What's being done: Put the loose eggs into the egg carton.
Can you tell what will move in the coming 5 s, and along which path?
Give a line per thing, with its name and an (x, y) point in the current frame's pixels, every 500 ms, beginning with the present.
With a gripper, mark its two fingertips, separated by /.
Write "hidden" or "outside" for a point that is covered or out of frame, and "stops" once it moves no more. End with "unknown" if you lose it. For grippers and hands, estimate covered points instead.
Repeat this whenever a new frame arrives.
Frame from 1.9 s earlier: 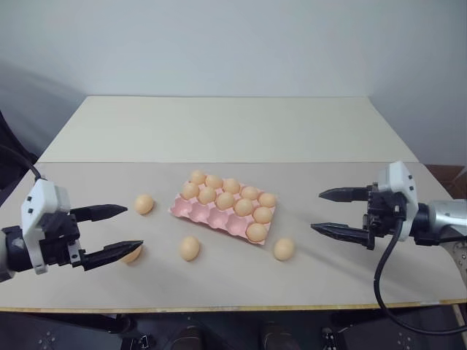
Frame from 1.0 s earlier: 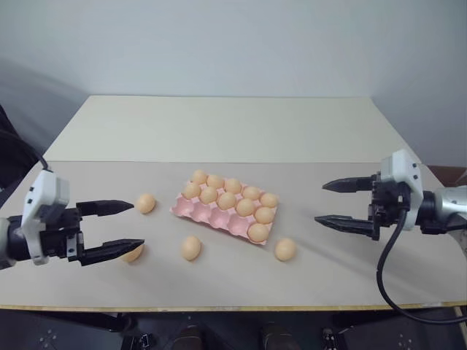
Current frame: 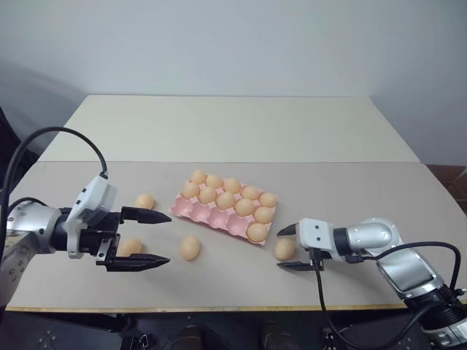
brown egg: (284, 249) (267, 222) (240, 209) (238, 217) (236, 221) stops
brown egg: (130, 250) (130, 250) (130, 250) (130, 250) (130, 250) (130, 250) (130, 250) (141, 231) (155, 207) (192, 205) (210, 212)
left gripper: (172, 219)/(171, 260) (158, 198)/(163, 235) (148, 184)/(158, 219) (148, 190)/(156, 225) (133, 198)/(140, 233) (128, 205)/(135, 240) (124, 223)/(134, 254) (139, 214)/(150, 239) (159, 196)/(171, 216) (190, 183)/(200, 206) (201, 176)/(209, 204)
right gripper: (277, 234)/(277, 264) (261, 210)/(258, 234) (235, 198)/(232, 218) (246, 194)/(242, 225) (307, 196)/(301, 231) (317, 197)/(312, 232) (313, 198)/(309, 234) (311, 196)/(306, 232) (309, 193)/(304, 230) (308, 189)/(301, 226) (307, 186)/(299, 223)

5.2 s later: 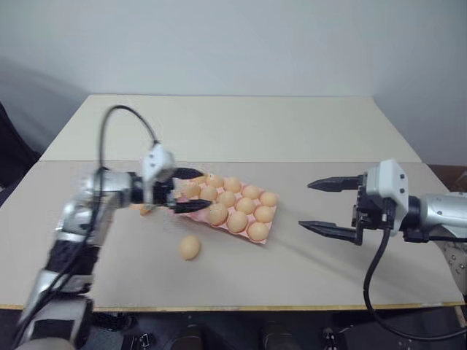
brown egg: (144, 203) (144, 203) (145, 203) (146, 202) (143, 198) (158, 192) (195, 201) (204, 206) stops
left gripper: (204, 174)/(212, 203) (126, 196)/(135, 227) (114, 199)/(126, 229) (119, 182)/(140, 198) (136, 187)/(154, 197) (170, 185)/(176, 196) (210, 194)/(211, 210) (205, 186)/(205, 214) (156, 190)/(154, 225) (162, 223)/(155, 265) (199, 231)/(194, 265)
right gripper: (306, 185)/(298, 222) (306, 183)/(298, 217) (309, 190)/(303, 223) (310, 190)/(303, 224) (312, 187)/(303, 222) (312, 186)/(303, 222) (311, 189)/(302, 225) (310, 192)/(303, 231) (310, 198)/(308, 238) (308, 205)/(311, 247) (306, 205)/(309, 247)

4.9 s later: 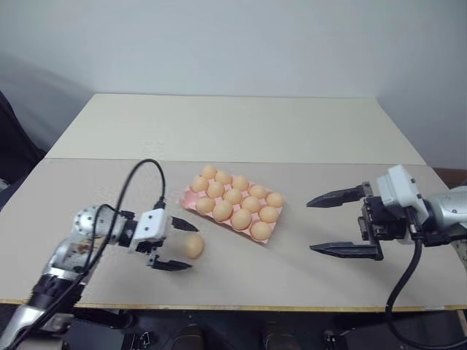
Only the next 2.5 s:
brown egg: (193, 246) (193, 244) (190, 182) (189, 191) (186, 195) (184, 198)
left gripper: (198, 230)/(193, 266) (201, 233)/(198, 256) (188, 171)/(201, 189) (168, 185)/(181, 208) (145, 197)/(156, 226) (125, 206)/(136, 241)
right gripper: (306, 205)/(309, 247) (309, 203)/(310, 245) (309, 199)/(309, 241) (309, 198)/(307, 238) (309, 198)/(306, 235) (310, 195)/(305, 230)

